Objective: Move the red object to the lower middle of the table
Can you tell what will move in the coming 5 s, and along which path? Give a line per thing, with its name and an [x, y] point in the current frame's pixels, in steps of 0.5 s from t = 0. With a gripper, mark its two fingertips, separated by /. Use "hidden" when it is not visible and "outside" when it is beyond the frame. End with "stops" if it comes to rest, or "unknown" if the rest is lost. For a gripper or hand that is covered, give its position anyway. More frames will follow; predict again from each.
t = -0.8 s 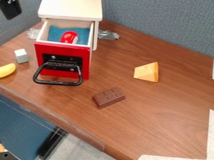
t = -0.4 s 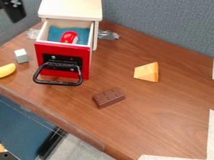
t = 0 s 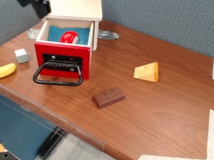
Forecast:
red and white toy sushi: [69, 40] [69, 40] [69, 40] [69, 40] [69, 40] [68, 39] [69, 32] [77, 46] [85, 60] [90, 79] [96, 99]
black robot gripper: [44, 17]/[24, 5] [57, 26]/[38, 14] [69, 35]/[51, 22] [71, 40]/[54, 28] [77, 43]/[60, 32] [75, 45]/[62, 36] [77, 39]/[63, 29] [83, 53]/[72, 42] [90, 68]/[80, 55] [95, 88]/[86, 75] [100, 108]/[91, 94]

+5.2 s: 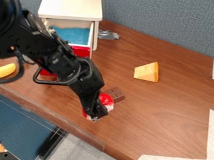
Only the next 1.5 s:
red and white toy sushi: [98, 107] [98, 113] [97, 115] [97, 115]
black robot gripper: [102, 116]/[94, 102] [104, 122]/[95, 108] [102, 124]/[94, 108] [96, 121]/[93, 100]

